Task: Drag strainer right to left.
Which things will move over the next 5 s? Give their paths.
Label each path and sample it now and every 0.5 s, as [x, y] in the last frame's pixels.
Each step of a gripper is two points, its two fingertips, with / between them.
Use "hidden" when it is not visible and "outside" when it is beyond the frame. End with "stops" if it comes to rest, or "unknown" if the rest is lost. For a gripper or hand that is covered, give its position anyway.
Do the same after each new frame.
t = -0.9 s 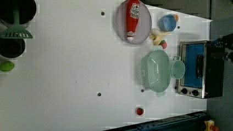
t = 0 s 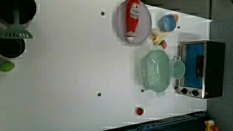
green oval strainer: [155, 71] [155, 71] [155, 71] [155, 71] [152, 73] [143, 74] [131, 74] [119, 74] [110, 76] [102, 78] [95, 75]
black robot gripper: outside outside outside [148, 62]/[149, 78] [144, 66]/[145, 81] [134, 66]/[136, 83] [121, 66]/[123, 83] [107, 65]/[109, 85] [97, 68]/[99, 88] [89, 69]/[91, 90] [80, 65]/[81, 86]

